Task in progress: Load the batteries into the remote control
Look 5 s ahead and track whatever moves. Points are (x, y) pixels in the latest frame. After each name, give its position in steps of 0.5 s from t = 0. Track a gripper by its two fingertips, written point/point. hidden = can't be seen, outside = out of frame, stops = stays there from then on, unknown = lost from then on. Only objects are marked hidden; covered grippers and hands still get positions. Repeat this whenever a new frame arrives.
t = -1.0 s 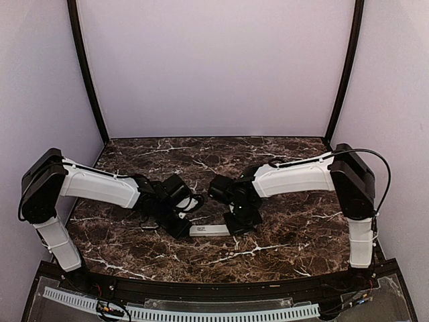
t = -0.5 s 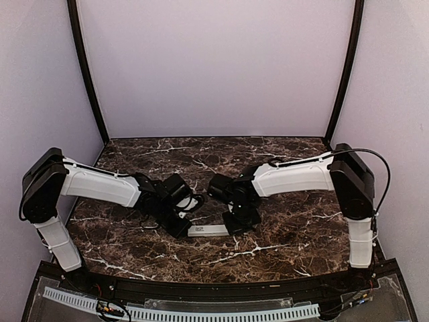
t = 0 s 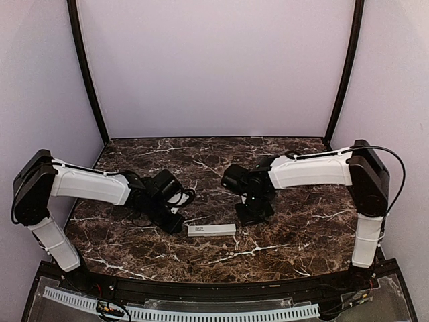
robot's left gripper: (180, 230)/(180, 230) (186, 235)/(186, 235) (189, 235)/(189, 235) (189, 234)/(189, 234) (187, 234)/(187, 234) (188, 234)/(188, 234) (186, 234)/(186, 234) (187, 234)/(187, 234) (185, 234)/(185, 234) (181, 230)/(181, 230) (151, 194)/(167, 198)
robot's right gripper: (251, 224)/(251, 224) (242, 233)/(242, 233) (245, 231)/(245, 231) (247, 230)/(247, 230) (239, 231)/(239, 231) (249, 225)/(249, 225) (236, 228)/(236, 228) (251, 226)/(251, 226) (236, 230)/(236, 230) (232, 208)/(240, 204) (188, 236)/(194, 218)

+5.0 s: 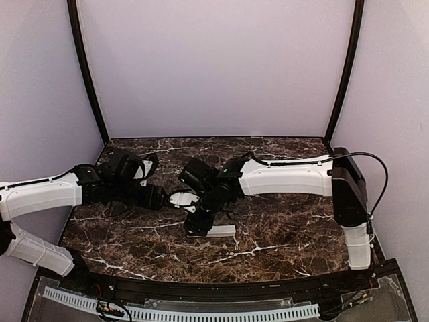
white remote control: (211, 231) (210, 233) (210, 235) (209, 219) (205, 164) (202, 156) (199, 148) (199, 148) (200, 153) (198, 170) (194, 194)
robot's left gripper: (153, 196)/(169, 200) (146, 190)/(164, 194) (146, 192)/(163, 196) (146, 185)/(162, 189) (167, 164)/(179, 175) (194, 158)/(199, 172) (204, 161)/(205, 168) (204, 162)/(205, 167) (199, 171)/(202, 175) (187, 200)/(193, 204) (178, 223)/(182, 229)
robot's right gripper: (188, 234)/(194, 216) (194, 242)/(197, 228) (194, 238)/(195, 231) (191, 225)/(194, 219) (187, 147)/(192, 143) (186, 128)/(189, 125) (185, 128)/(188, 125) (185, 129)/(188, 125) (193, 136)/(206, 126) (226, 132)/(249, 126) (229, 144)/(252, 137)

